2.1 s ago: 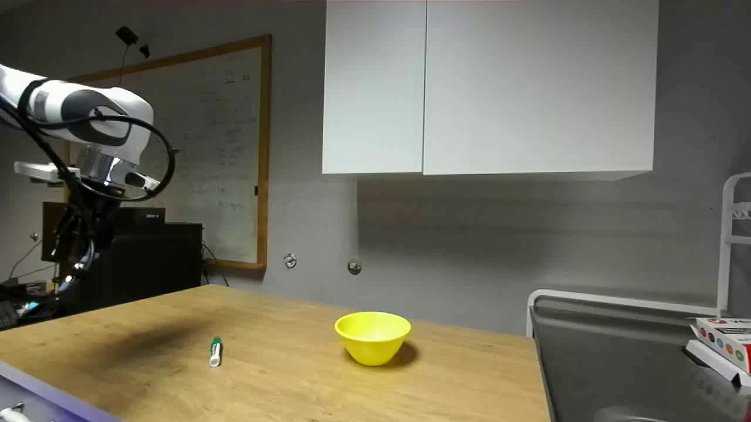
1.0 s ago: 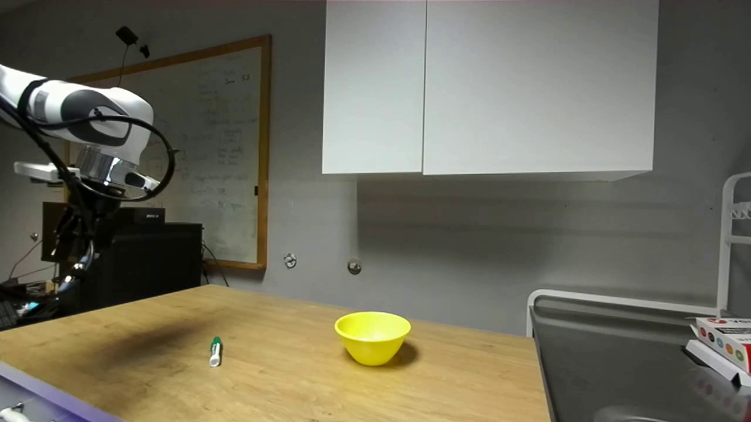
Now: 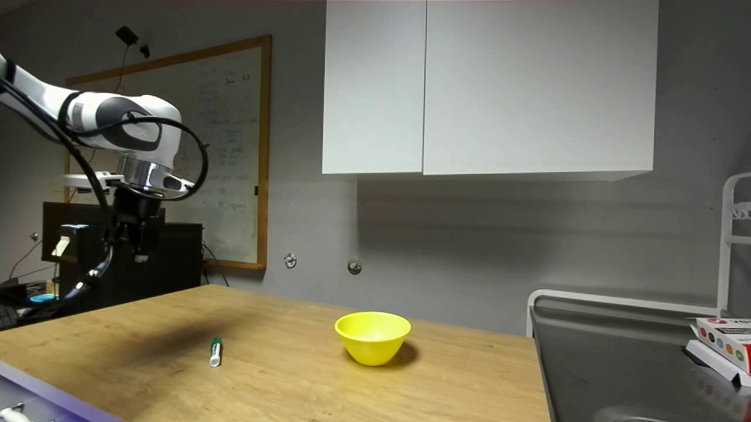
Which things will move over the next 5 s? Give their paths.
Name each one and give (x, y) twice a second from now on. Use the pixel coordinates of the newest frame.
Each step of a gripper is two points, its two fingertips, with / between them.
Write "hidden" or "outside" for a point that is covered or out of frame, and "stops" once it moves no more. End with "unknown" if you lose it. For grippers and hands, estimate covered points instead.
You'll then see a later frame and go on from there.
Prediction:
white marker with green cap: (216, 352) (216, 352) (216, 352) (216, 352) (216, 352) (217, 341) (219, 319) (221, 296) (254, 257) (296, 237) (330, 265)
gripper: (135, 273)/(112, 265) (178, 289)/(141, 287) (210, 310)/(167, 310) (237, 327)/(197, 328) (245, 347)/(205, 348) (239, 350)/(217, 351) (231, 350)/(221, 351) (231, 310)/(223, 310) (251, 238)/(247, 238) (306, 235)/(304, 234) (339, 270)/(338, 269)

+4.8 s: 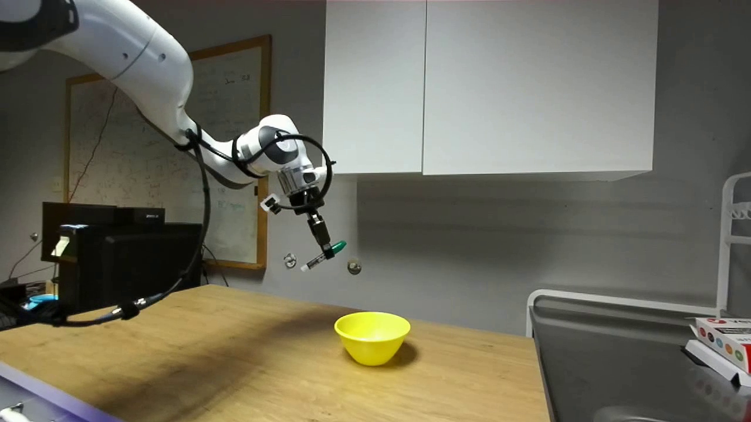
white marker with green cap: (324, 256) (338, 279) (345, 294) (350, 301) (360, 299) (374, 293) (377, 300) (372, 305) (377, 308) (381, 316) (383, 325)
gripper: (330, 257)/(329, 256) (346, 282)/(346, 281) (352, 298)/(353, 296) (354, 304)/(356, 302) (366, 305)/(369, 303) (380, 298)/(383, 296) (384, 303)/(387, 302) (378, 307)/(380, 306) (382, 309)/(385, 309) (389, 316)/(392, 315) (388, 325)/(393, 324)

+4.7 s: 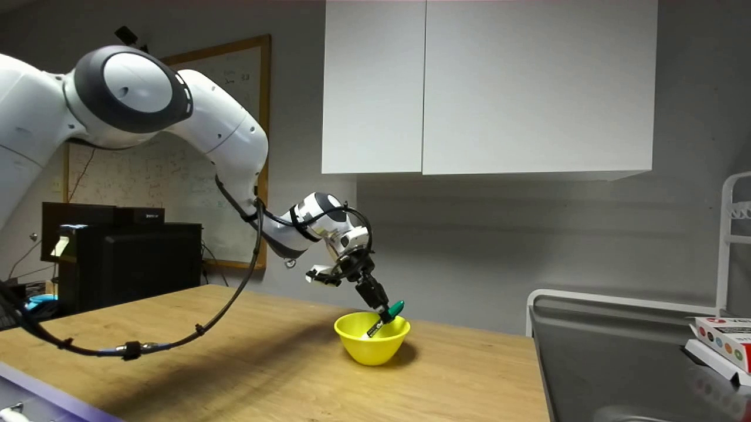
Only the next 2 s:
white marker with green cap: (384, 321) (382, 327) (380, 333) stops
gripper: (390, 322)/(392, 322) (387, 322)/(395, 321) (386, 318)/(396, 316) (377, 296)/(389, 293) (348, 277)/(359, 269)

